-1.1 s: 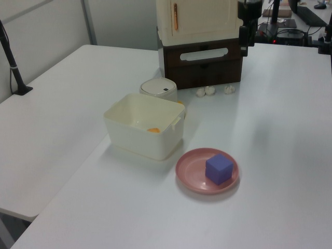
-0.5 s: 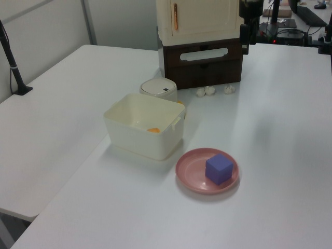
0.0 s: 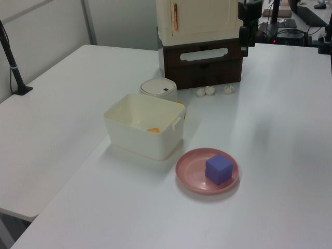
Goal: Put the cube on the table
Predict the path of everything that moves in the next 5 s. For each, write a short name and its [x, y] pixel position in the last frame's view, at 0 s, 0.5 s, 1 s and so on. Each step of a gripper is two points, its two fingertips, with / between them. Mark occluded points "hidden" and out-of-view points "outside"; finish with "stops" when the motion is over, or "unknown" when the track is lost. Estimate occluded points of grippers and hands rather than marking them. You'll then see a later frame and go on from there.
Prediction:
purple cube: [219, 169] [219, 169] [219, 169] [219, 169] [219, 170] [216, 171] [214, 169] [212, 167] [214, 169] stops
gripper: [252, 47]/[245, 56] [246, 58]/[241, 69] [226, 93]/[228, 108] [219, 132]/[232, 148] [217, 156]/[232, 173] [216, 158]/[226, 170] [218, 163]/[225, 170] [204, 142]/[218, 161] [200, 143]/[212, 162] [205, 133]/[218, 150] [210, 150]/[226, 167]

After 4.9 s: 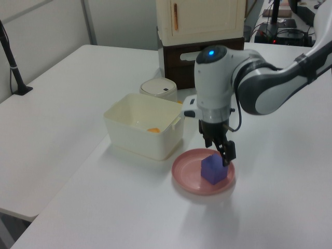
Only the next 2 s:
purple cube: [214, 169] [214, 169] [215, 162] [220, 117] [234, 118]
gripper: [209, 146]/[225, 163] [211, 157]/[226, 173] [214, 153]/[223, 164] [220, 109]/[226, 118] [228, 94]/[231, 107]

